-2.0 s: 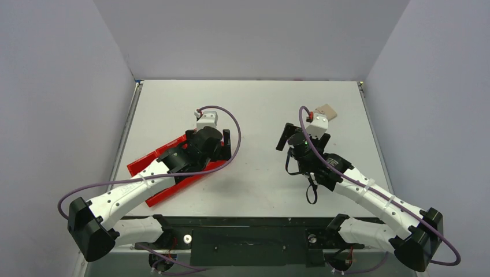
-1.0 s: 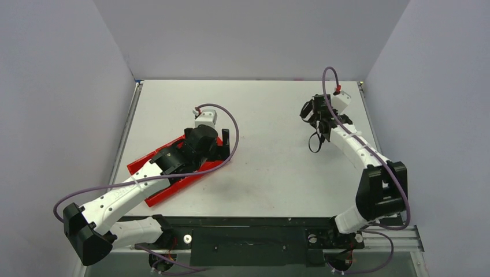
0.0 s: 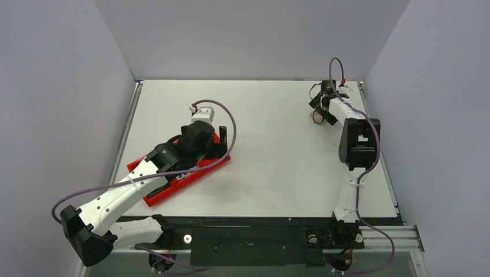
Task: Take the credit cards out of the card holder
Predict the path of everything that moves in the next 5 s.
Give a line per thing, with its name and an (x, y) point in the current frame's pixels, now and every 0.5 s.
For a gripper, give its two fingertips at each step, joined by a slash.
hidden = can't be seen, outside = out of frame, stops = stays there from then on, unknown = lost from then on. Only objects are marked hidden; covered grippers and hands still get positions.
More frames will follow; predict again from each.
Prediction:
tan card holder: (322, 114) (322, 114) (319, 112) (302, 127) (274, 158) (261, 176) (262, 179) hidden hidden hidden (269, 176)
robot's left gripper: (203, 145)/(226, 146) (203, 144)/(225, 145) (203, 143)/(226, 144) (206, 145)/(228, 145) (206, 150)/(228, 150) (212, 162)/(233, 161) (217, 167)/(237, 166) (212, 166)/(232, 162) (210, 165)/(229, 161) (213, 167)/(231, 163) (227, 171)/(245, 171)
robot's right gripper: (315, 107)/(328, 120) (317, 108)/(328, 119) (321, 111)/(323, 112) (305, 122)/(307, 123) (277, 154)/(279, 154) (260, 176)/(273, 177) (260, 177)/(274, 176) (254, 182)/(270, 178) (257, 183)/(267, 180) (263, 176)/(263, 176) (273, 176)/(273, 176)

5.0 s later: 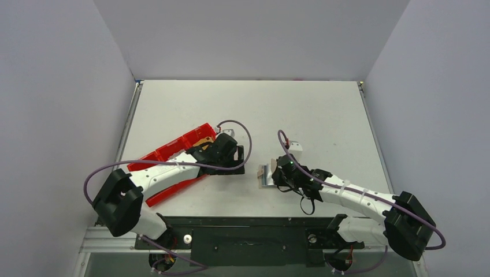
tan card holder: (268, 175) (272, 177) (274, 177) (272, 178) (265, 178) (258, 179) stops
robot's left gripper: (225, 171)/(243, 170) (248, 164)/(267, 166) (261, 168)/(277, 170) (265, 167)/(265, 167) (245, 172)/(245, 172) (238, 177)/(238, 177) (236, 176)/(236, 176) (235, 176)/(235, 176) (234, 176)/(234, 176) (231, 178)/(231, 178) (235, 165)/(241, 164)
robot's right gripper: (273, 176)/(273, 176) (281, 177)/(281, 177) (284, 176)/(284, 176) (286, 177)/(286, 177) (289, 183)/(292, 184) (273, 167)/(281, 168) (252, 175)/(262, 175) (251, 183)/(263, 182) (260, 182)/(261, 182) (263, 182)/(266, 182) (264, 182)/(265, 182)

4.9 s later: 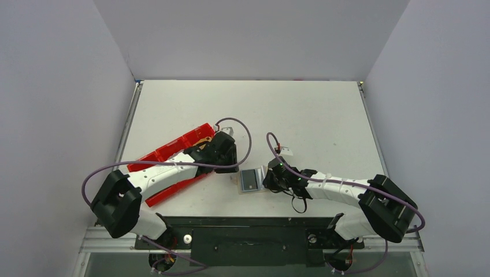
robot's left gripper: (232, 169)/(237, 169) (250, 163)/(250, 163) (259, 170)/(259, 170) (265, 172)/(265, 172) (272, 173)/(272, 173) (277, 176)/(278, 176) (269, 162)/(271, 162) (247, 170)/(249, 169) (246, 173)/(247, 173) stops
robot's right gripper: (264, 182)/(265, 183) (265, 184)/(265, 184) (264, 182)/(264, 182) (265, 177)/(269, 178) (273, 170)/(279, 172) (278, 173)/(284, 175) (271, 174)/(276, 175) (259, 170)/(263, 171) (255, 174)/(258, 175) (261, 178)/(263, 179) (260, 178)/(261, 179)

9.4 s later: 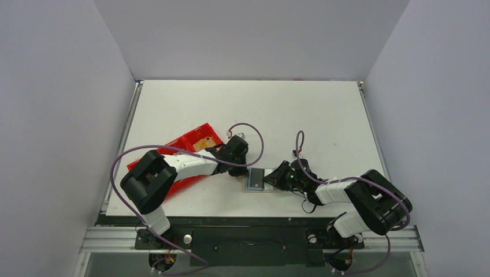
black credit card: (256, 178) (256, 178) (256, 178) (256, 178) (257, 178) (261, 178) (267, 179) (272, 180) (273, 174) (271, 166) (267, 157)
robot's left gripper: (248, 174)/(248, 174) (248, 174)/(248, 174) (248, 174)/(248, 174) (248, 174)/(248, 174) (248, 174)/(248, 174) (248, 174)/(248, 174) (248, 174)/(248, 174) (247, 174)/(247, 174) (250, 166)/(255, 166) (250, 157)/(259, 156) (254, 156)/(260, 152)
robot's right gripper: (264, 178)/(264, 179) (262, 179)/(263, 179) (262, 179)/(262, 179) (262, 179)/(262, 179) (263, 179)/(263, 179) (269, 179)/(269, 179) (273, 179)/(273, 179) (278, 180)/(278, 180) (280, 178)/(280, 178) (277, 165)/(277, 165) (272, 155)/(272, 155)

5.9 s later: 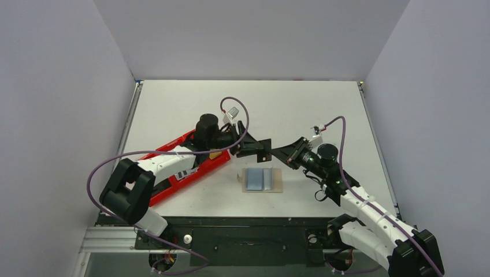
black credit card: (264, 151) (263, 150) (261, 149) (239, 151) (217, 148) hidden hidden (155, 181) stops
robot's left gripper: (259, 151)/(263, 147) (260, 151)/(263, 148) (262, 150)/(262, 150) (243, 152)/(243, 152) (196, 153)/(196, 153) (159, 165)/(159, 165) (151, 175)/(151, 175) (155, 178)/(159, 174) (152, 166)/(161, 159) (195, 157)/(207, 154) (210, 154)/(221, 152)
robot's right gripper: (271, 150)/(271, 150) (270, 150)/(270, 150) (268, 150)/(272, 155) (274, 151)/(285, 159) (277, 157)/(290, 163) (276, 157)/(290, 162) (276, 158)/(289, 162) (275, 157)/(289, 162) (272, 159)/(286, 164) (261, 166)/(275, 168) (246, 174)/(260, 174)

